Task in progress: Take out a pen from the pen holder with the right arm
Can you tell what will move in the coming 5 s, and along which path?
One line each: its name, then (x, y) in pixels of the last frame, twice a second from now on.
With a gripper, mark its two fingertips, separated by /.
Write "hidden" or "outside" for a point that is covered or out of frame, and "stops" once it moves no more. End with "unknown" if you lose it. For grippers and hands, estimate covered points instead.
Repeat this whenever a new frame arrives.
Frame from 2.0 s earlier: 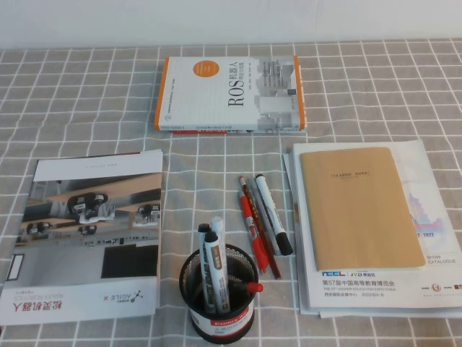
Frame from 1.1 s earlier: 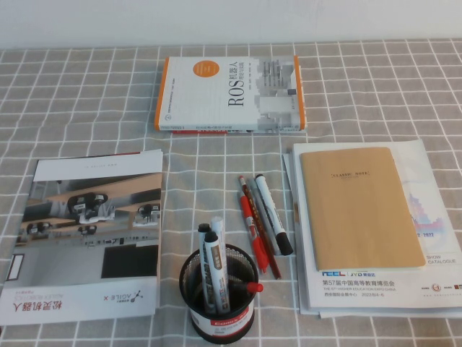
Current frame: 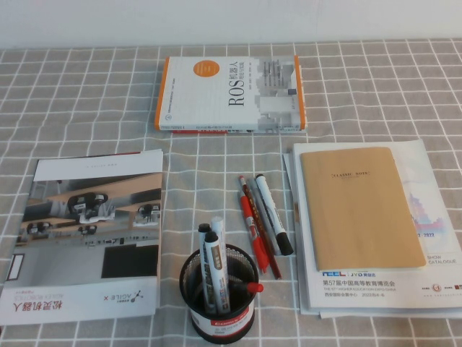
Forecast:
black pen with red cap: (232, 284) (232, 284) (232, 284) (232, 284) (232, 284) (232, 284) (232, 284) (232, 284) (232, 284) (232, 281) (249, 264)
white marker with dark label: (208, 270) (208, 270) (208, 270) (208, 270) (208, 270) (208, 270) (208, 270) (208, 270) (208, 270) (203, 272) (206, 282)
black robot gripper: outside outside (419, 241)/(423, 230) (306, 275)/(320, 253) (258, 305)/(284, 264) (248, 317)/(276, 275) (241, 305)/(269, 267) (232, 292)/(259, 259) (224, 289)/(248, 260) (227, 279)/(238, 267) (247, 252)/(256, 242)

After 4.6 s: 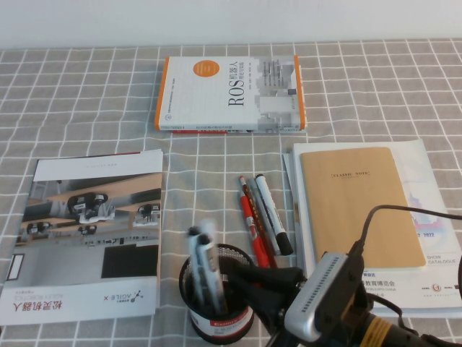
black pen with red cap: (232, 280) (253, 260) (270, 240) (275, 219) (273, 202) (261, 206) (249, 217) (255, 217) stops
white marker with brown label: (213, 277) (209, 277) (205, 277) stops
white marker with dark label: (201, 273) (207, 285) (211, 295) (210, 297) stops
all-white pen: (214, 265) (215, 265) (217, 264) (222, 264) stops
black robot gripper: (228, 276)/(235, 268) (252, 246)/(261, 235) (270, 215)/(280, 202) (266, 176)/(271, 166) (249, 155)/(250, 147) (226, 164)/(223, 156) (209, 174)/(204, 167) (227, 182)/(213, 163) (231, 160)/(216, 143) (336, 187)/(331, 174) (403, 242)/(405, 232)

